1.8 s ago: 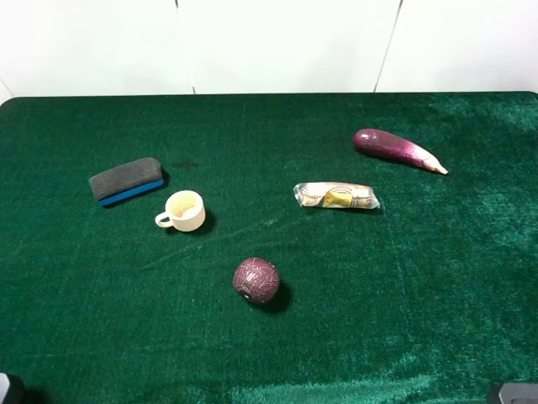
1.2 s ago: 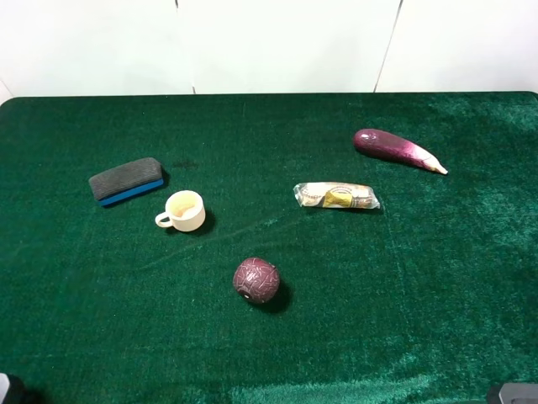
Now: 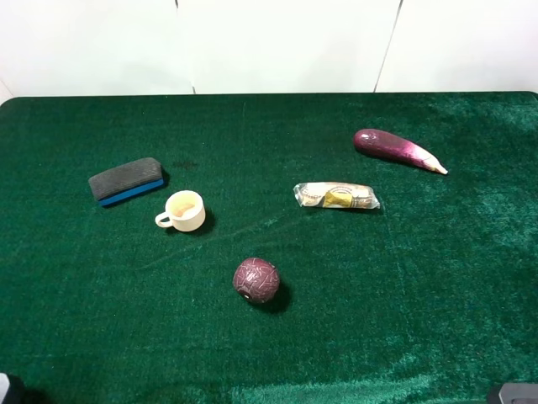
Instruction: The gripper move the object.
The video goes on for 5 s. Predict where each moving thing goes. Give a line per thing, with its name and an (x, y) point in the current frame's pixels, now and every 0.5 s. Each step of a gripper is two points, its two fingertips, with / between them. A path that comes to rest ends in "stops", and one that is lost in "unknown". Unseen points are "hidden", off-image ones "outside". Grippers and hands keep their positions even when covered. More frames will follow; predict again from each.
black robot gripper: outside outside outside (234, 148)/(233, 141) (271, 176)/(270, 168) (308, 204)/(307, 196) (334, 217)/(333, 207) (341, 211)/(340, 200) (341, 213)/(340, 190) (338, 218)/(338, 183) (335, 214)/(335, 186)

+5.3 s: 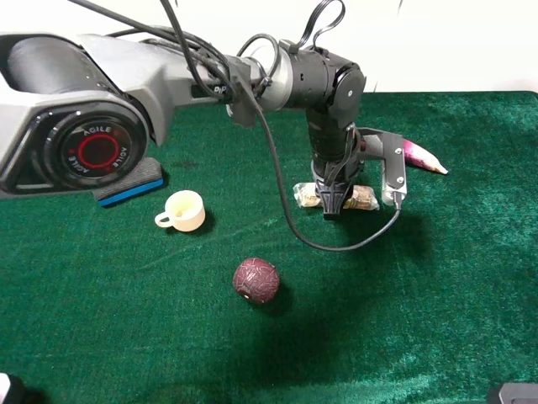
wrapped bread snack: (335, 196) (306, 184) (276, 173) (247, 161) (169, 181) (92, 212) (60, 241) (56, 261) (58, 270) stops
black robot gripper: (334, 210)/(334, 189) (305, 198)/(305, 177) (277, 186)/(276, 165) (248, 173)/(247, 153) (176, 193)/(174, 171) (102, 224)/(99, 200) (70, 251)/(67, 227) (66, 270)/(63, 246) (67, 279)/(64, 255) stops

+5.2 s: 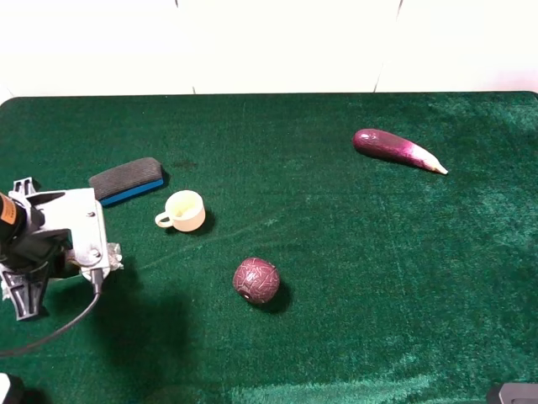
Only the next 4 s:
wrapped bread snack: (60, 267) (68, 269) (72, 273) stops
black robot gripper: (68, 276)/(65, 252) (74, 285)/(70, 254) (76, 294)/(70, 247) (75, 293)/(69, 243) (71, 272)/(58, 242) (50, 262)/(50, 248) outside outside outside

